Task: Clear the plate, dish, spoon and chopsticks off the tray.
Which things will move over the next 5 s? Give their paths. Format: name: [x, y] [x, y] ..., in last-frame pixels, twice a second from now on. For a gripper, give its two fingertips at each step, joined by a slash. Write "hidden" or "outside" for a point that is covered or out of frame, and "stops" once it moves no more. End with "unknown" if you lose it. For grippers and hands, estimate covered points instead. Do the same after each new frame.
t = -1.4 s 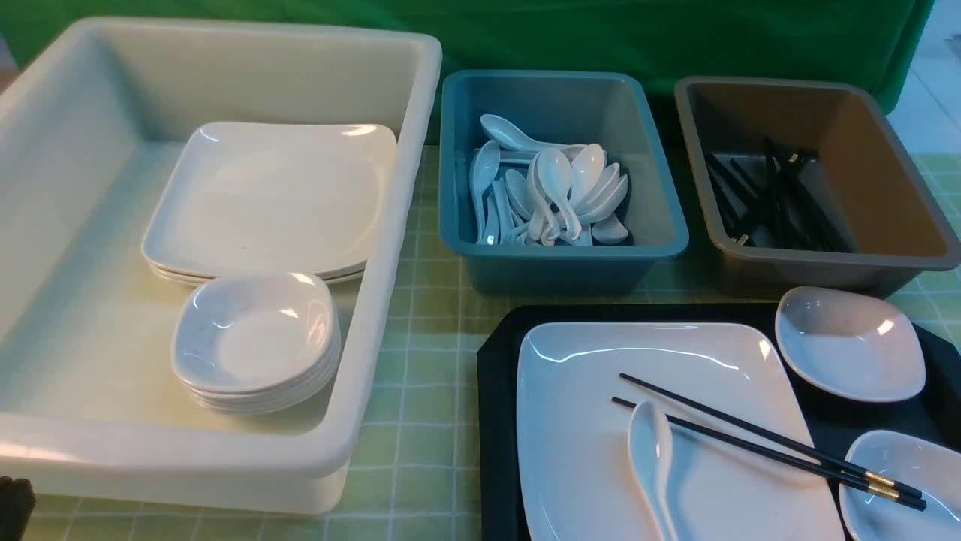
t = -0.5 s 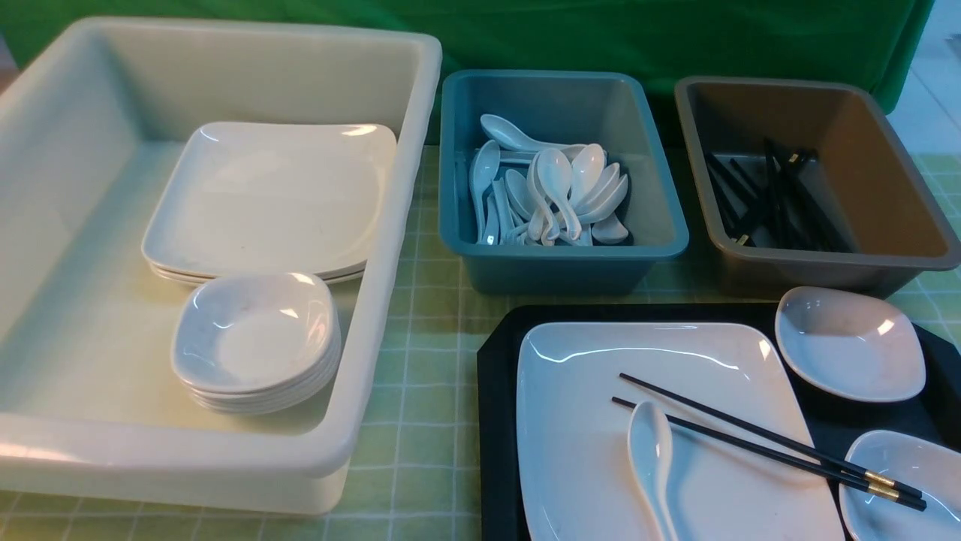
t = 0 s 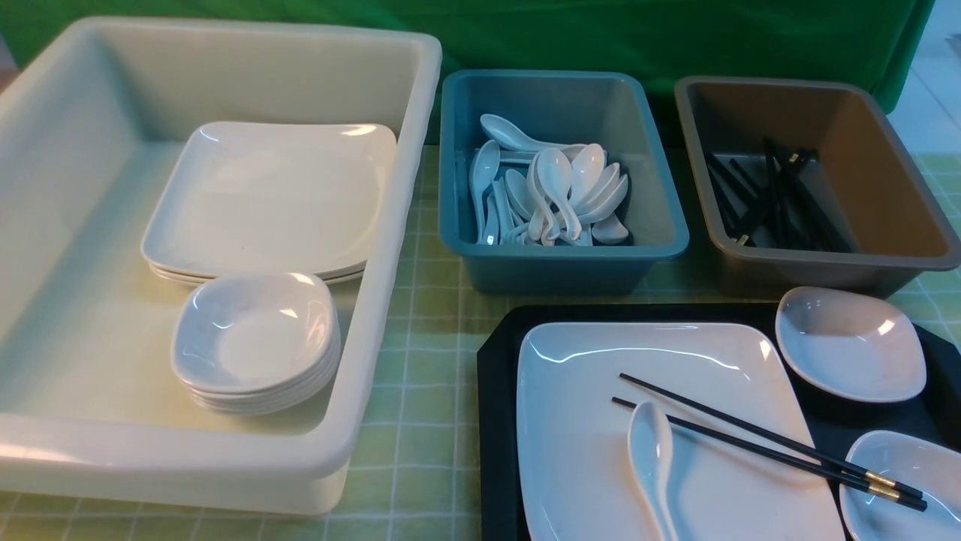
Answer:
pair of black chopsticks: [775, 443] [775, 443] [775, 443] [775, 443] [775, 443] [775, 443] [781, 451] [812, 397] [878, 105] [811, 161] [793, 192]
robot's left gripper: outside outside [213, 282]/[213, 282] [465, 414]/[465, 414] [618, 393]/[618, 393] [659, 324]/[659, 325] [670, 292]/[670, 292] [677, 273]/[677, 273] [690, 89]/[691, 89] [651, 270]/[651, 270] [678, 437]/[724, 465]
robot's right gripper: outside outside outside [912, 385]/[912, 385] [797, 437]/[824, 401] [767, 481]/[787, 438] [776, 477]/[781, 467] [794, 418]/[801, 409] [842, 116]/[855, 111] [785, 136]/[802, 132] [885, 141]/[888, 140]

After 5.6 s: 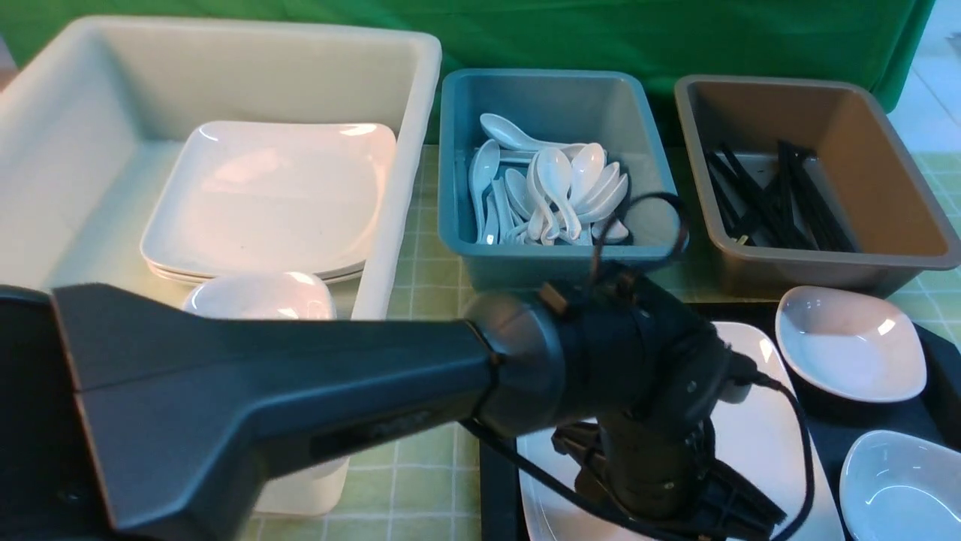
white soup spoon: hidden [670, 490] [683, 418] [598, 102] [537, 165] [535, 188] hidden [535, 188] [535, 188] [535, 188] hidden
small white dish: [919, 499] [919, 499] [919, 499] [919, 499] [919, 499] [919, 499] [919, 499] [919, 499] [931, 487] [763, 131] [506, 222]
robot's left gripper: [648, 502]/[705, 533] [675, 496]/[696, 509] [681, 412]/[685, 415] [579, 111]/[583, 112] [506, 116]/[550, 124] [585, 211]/[586, 211] [617, 353]/[617, 353] [670, 399]/[670, 400] [666, 361]/[667, 362] [389, 32]/[389, 32] outside
robot's right gripper: outside outside outside [906, 142]/[907, 141] [879, 148]/[881, 148] outside outside outside outside [738, 164]/[742, 162] [240, 241]/[243, 238]

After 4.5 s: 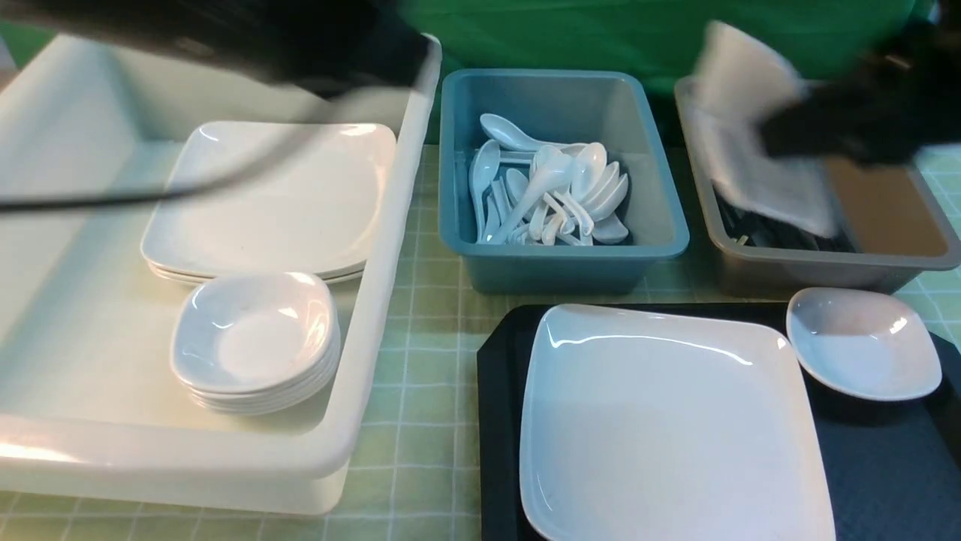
small white dish: [763, 131] [506, 222] [249, 313] [252, 324] stops
small white dish: [863, 344] hidden hidden [863, 344] [863, 344] [863, 344] [852, 326] [793, 235] [734, 144] [270, 195] [246, 323]
robot's left gripper: [389, 32]/[389, 32] outside outside [44, 251]/[45, 251] [372, 370]/[372, 370] [527, 402]/[528, 403] [574, 331]/[575, 331] [642, 316]/[642, 316] [446, 165]/[446, 165] outside outside
robot's right gripper: [738, 164]/[742, 162] [240, 241]/[243, 238] [217, 338]/[225, 327] [254, 303]/[292, 250] [758, 253]/[768, 245] [873, 426]/[921, 401] [849, 434]/[887, 403] [864, 428]/[875, 417] [787, 234]/[791, 232] [249, 245]/[252, 242] [200, 354]/[234, 316]

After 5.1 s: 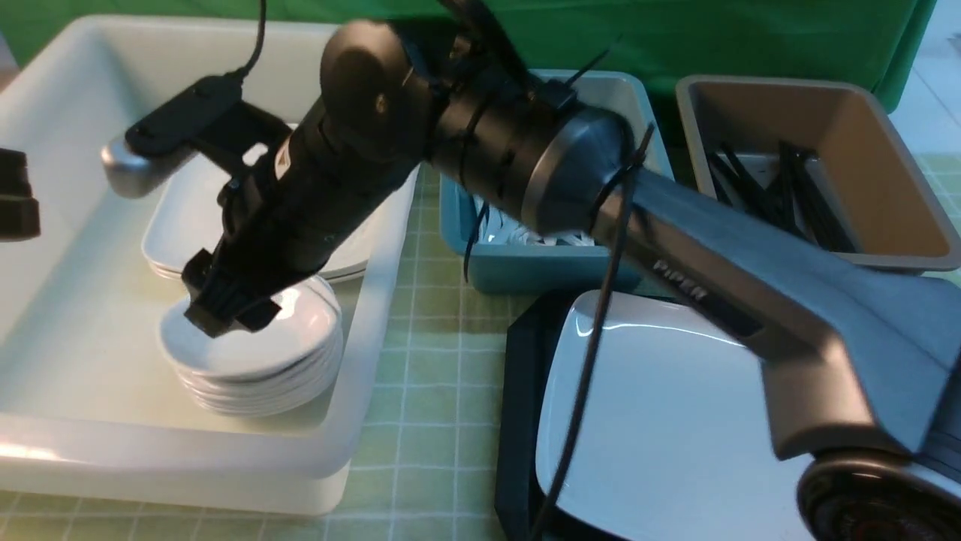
white square plate: [691, 427] [691, 427] [691, 427] [687, 429] [691, 431] [727, 370] [704, 220] [518, 73] [302, 58] [256, 114] [257, 140]
robot's left gripper: outside/[0, 203] [281, 253]/[281, 253] [456, 351]/[457, 351] [457, 331]/[457, 332] [452, 332]/[452, 332] [414, 279]/[414, 279] [266, 159]/[266, 159] [83, 132]/[84, 132] [91, 156]/[91, 156] [92, 166]/[92, 166] [92, 166]/[92, 166]
robot's right gripper: [197, 356]/[244, 309] [615, 141]/[617, 140] [807, 357]/[852, 366] [771, 377]/[809, 384] [753, 382]/[772, 383] [811, 282]/[815, 281] [841, 86]/[844, 86] outside outside [321, 16]/[325, 16] [315, 46]/[319, 46]

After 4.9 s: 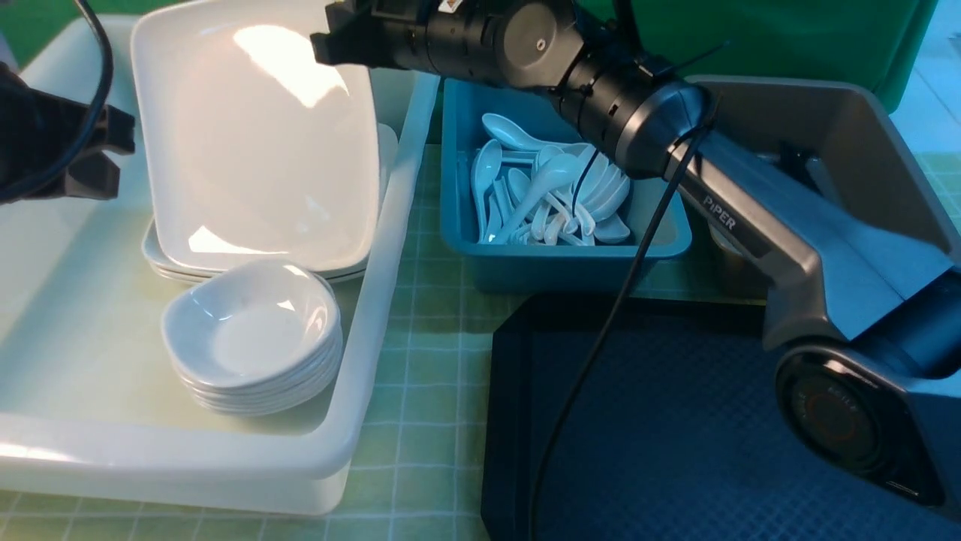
white square plate: [257, 135] [258, 157] [259, 179] [260, 197] [261, 195] [261, 195] [265, 195] [273, 194] stops
robot's left gripper: [92, 166]/[92, 166] [91, 167]/[92, 167] [91, 167]/[92, 167] [91, 164]/[91, 164] [50, 144]/[51, 144] [104, 124]/[105, 124] [144, 168]/[145, 168] [156, 131]/[156, 131] outside [27, 104]/[27, 104] outside
robot's right gripper: [316, 44]/[319, 43] [303, 47]/[339, 38] [310, 65]/[347, 54] [340, 86]/[377, 74] outside outside [761, 10]/[763, 8] [760, 10]/[763, 8] outside outside outside

